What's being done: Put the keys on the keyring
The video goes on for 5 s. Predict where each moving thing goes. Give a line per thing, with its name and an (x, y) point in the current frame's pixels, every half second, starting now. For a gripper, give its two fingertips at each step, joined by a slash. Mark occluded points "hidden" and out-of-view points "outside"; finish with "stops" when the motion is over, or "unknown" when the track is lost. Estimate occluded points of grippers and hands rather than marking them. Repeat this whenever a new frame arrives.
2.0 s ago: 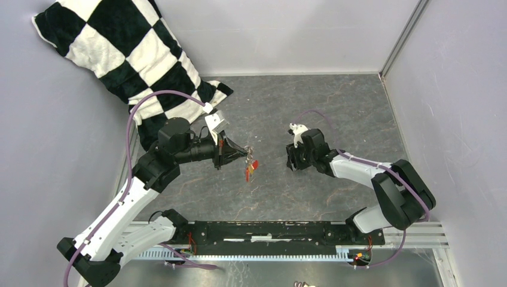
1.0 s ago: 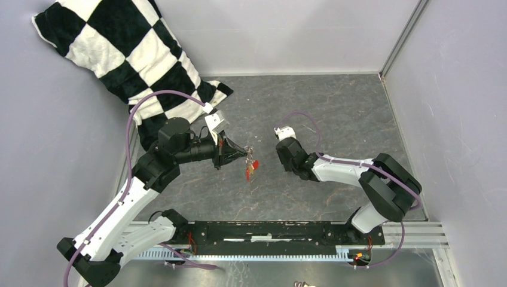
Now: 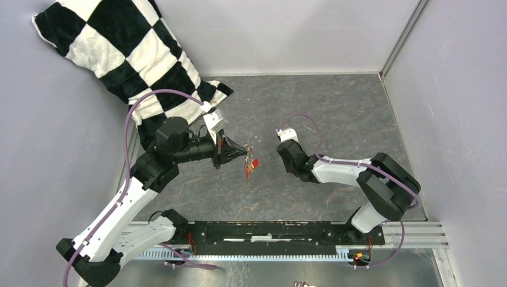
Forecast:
keyring with red tags: (250, 161) (250, 162) (252, 173) (251, 178) (248, 171) (246, 168) (246, 164) (249, 171) stops
key with black head: hidden (285, 163) (276, 168) (268, 167) (262, 169) (256, 172) (254, 167) stops
robot's left gripper: (247, 151)/(247, 151) (247, 151)/(247, 151) (249, 160)/(249, 160) (249, 169)/(249, 169) (244, 158)/(244, 158) (243, 156)/(243, 156) (245, 155)/(245, 155) (244, 156)/(244, 156) (246, 160)/(246, 160) stops
robot's right gripper: (291, 160)/(292, 160) (293, 161)/(293, 161) (272, 163)/(272, 163) (271, 166)/(271, 166) (266, 165)/(266, 165) (257, 169)/(257, 169) (255, 160)/(255, 160) stops

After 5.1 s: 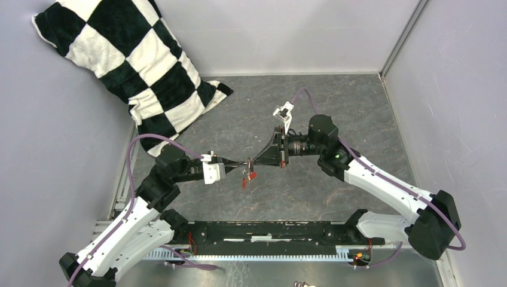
key with black head: (252, 166) (252, 168) (252, 170) (252, 172) (252, 173) (252, 173) (253, 173) (253, 172) (256, 172) (268, 174) (287, 191)
robot's right gripper: (252, 162)/(252, 162) (254, 165)/(254, 165) (253, 167)/(253, 167) (253, 168)/(253, 168) (253, 169)/(253, 169) (253, 168)/(253, 168) (253, 168)/(253, 168) (253, 166)/(253, 166) (253, 164)/(253, 164) (265, 166)/(265, 166) (282, 181)/(282, 181)

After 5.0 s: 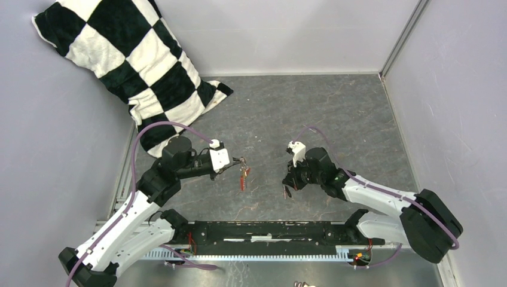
key with black head: (288, 191) (281, 188) (280, 187) (280, 187) (280, 187) (280, 187) (280, 187) (279, 187) (276, 188) (274, 186) (266, 179)
robot's right gripper: (282, 181)/(282, 181) (275, 178)/(275, 178) (271, 177)/(276, 173) (273, 179)/(278, 175) (274, 182)/(280, 179) (276, 182)/(278, 181) (275, 180)/(277, 179) (274, 181)/(277, 179) (273, 180)/(274, 180) (270, 180)/(270, 180) (265, 172)/(265, 172)

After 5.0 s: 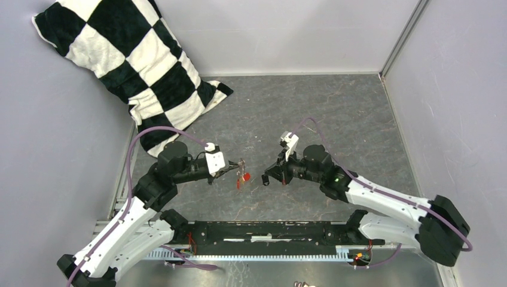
key with black head: (265, 179) (259, 177) (253, 175) (250, 174) (250, 174) (249, 174) (249, 174) (256, 176) (268, 183) stops
robot's right gripper: (265, 172)/(265, 172) (261, 172)/(261, 172) (252, 167)/(252, 167) (251, 168)/(251, 168) (250, 168)/(250, 168) (249, 166)/(249, 166) (249, 165)/(249, 165) (248, 164)/(248, 164) (270, 172)/(279, 164) (280, 191)/(283, 174) (278, 197)/(276, 184)

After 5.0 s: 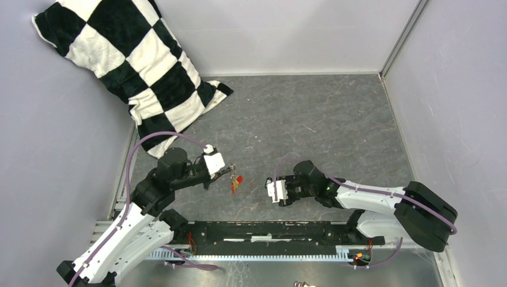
key with black head: (269, 183) (269, 183) (269, 183) (269, 183) (269, 182) (269, 180) (269, 179) (265, 178) (255, 183) (246, 187) (241, 187)
robot's right gripper: (277, 198)/(275, 185) (270, 197)/(268, 188) (267, 192)/(266, 186) (271, 193)/(268, 185) (268, 190)/(266, 184) (268, 188)/(267, 185) (267, 187)/(267, 186) (266, 184)/(266, 184) (251, 178)/(251, 178) (251, 188)/(251, 188) (242, 183)/(242, 183)

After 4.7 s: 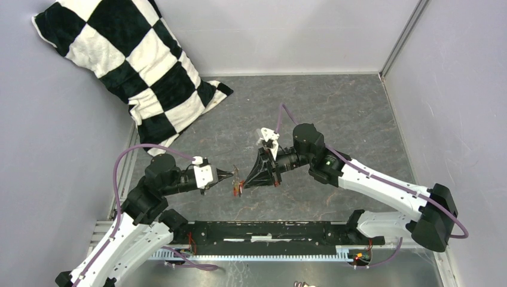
key with black head: (242, 186) (241, 187) (241, 182) (242, 180) (242, 178) (248, 179) (266, 182) stops
robot's right gripper: (243, 185)/(243, 185) (243, 184)/(243, 184) (243, 177)/(243, 177) (243, 175)/(243, 175) (243, 173)/(243, 173) (242, 171)/(242, 171) (249, 172)/(249, 171) (278, 185)/(285, 177) (278, 185)/(279, 176) (275, 182)/(274, 175) (272, 178)/(271, 171)

